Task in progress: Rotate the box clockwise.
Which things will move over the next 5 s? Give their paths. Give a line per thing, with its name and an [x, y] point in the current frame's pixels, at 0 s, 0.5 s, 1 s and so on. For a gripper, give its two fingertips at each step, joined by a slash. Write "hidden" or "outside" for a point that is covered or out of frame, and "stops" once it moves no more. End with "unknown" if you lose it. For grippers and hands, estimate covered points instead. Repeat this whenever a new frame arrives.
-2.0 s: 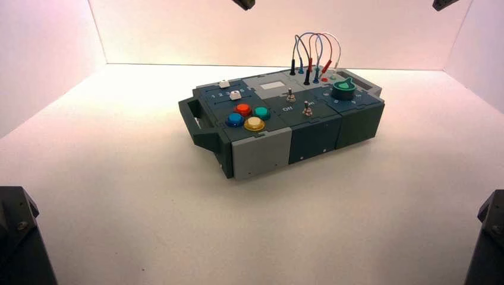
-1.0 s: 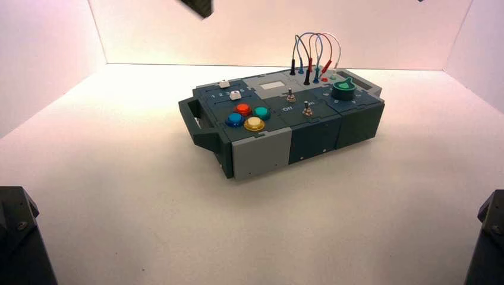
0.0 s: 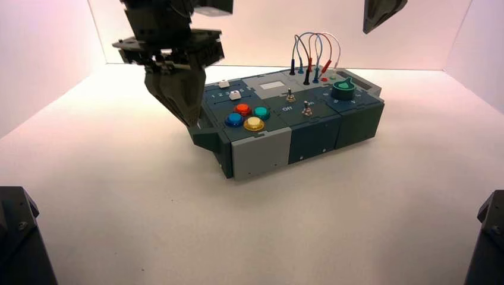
robot's left gripper: [191, 129]/[191, 129] [190, 125]/[190, 125] [198, 115]/[198, 115] [213, 128]/[213, 128] [204, 146]/[204, 146] [206, 150]/[206, 150] [213, 143]/[214, 143] [211, 145]/[211, 145] [203, 129]/[203, 129] [203, 124]/[203, 124] [205, 121]/[205, 121]
robot's right gripper: [367, 28]/[367, 28] [360, 35]/[360, 35] [356, 42]/[356, 42] [345, 51]/[345, 51] [329, 58]/[329, 58] [327, 71]/[327, 71] [333, 74]/[334, 74] [343, 70]/[343, 70] [344, 71]/[345, 71] stops

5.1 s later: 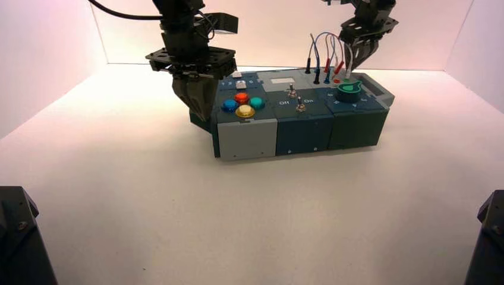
control box with buttons and wires: [287, 109] [289, 107] [290, 107] [295, 105] [301, 103] [295, 102] [286, 106] stops
robot's left gripper: [206, 119]/[206, 119] [207, 118]/[208, 119] [208, 118]/[208, 118] [213, 113]/[213, 113] [214, 93]/[214, 93] [211, 82]/[211, 82] [206, 75]/[206, 75] [216, 68]/[216, 68] [213, 55]/[213, 55] [196, 73]/[196, 73] [195, 92]/[195, 92]
robot's right gripper: [348, 71]/[349, 71] [356, 67]/[356, 67] [379, 57]/[379, 57] [371, 73]/[371, 73] [373, 79]/[373, 79] [376, 87]/[376, 87] [376, 94]/[377, 94] [364, 102]/[364, 102] [371, 91]/[371, 91] [381, 90]/[381, 90] [376, 94]/[376, 94]

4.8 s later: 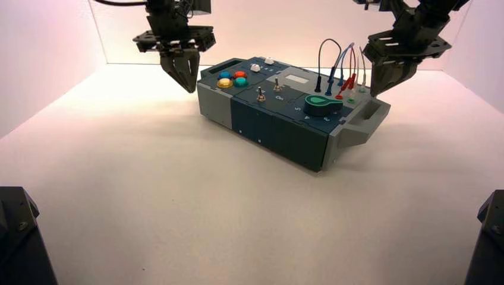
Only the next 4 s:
robot's left gripper: [192, 90]/[192, 90] [199, 94]/[199, 94] [199, 95]/[199, 95] [204, 93]/[204, 93] [211, 85]/[211, 85] [213, 80]/[213, 80] [209, 63]/[209, 63] [193, 37]/[193, 37] [190, 39]/[190, 39]
robot's right gripper: [377, 94]/[377, 94] [376, 94]/[376, 94] [390, 99]/[390, 99] [382, 109]/[382, 109] [364, 125]/[364, 125] [355, 130]/[355, 130] [352, 108]/[353, 108] [367, 64]/[367, 63] [369, 62]/[369, 62]

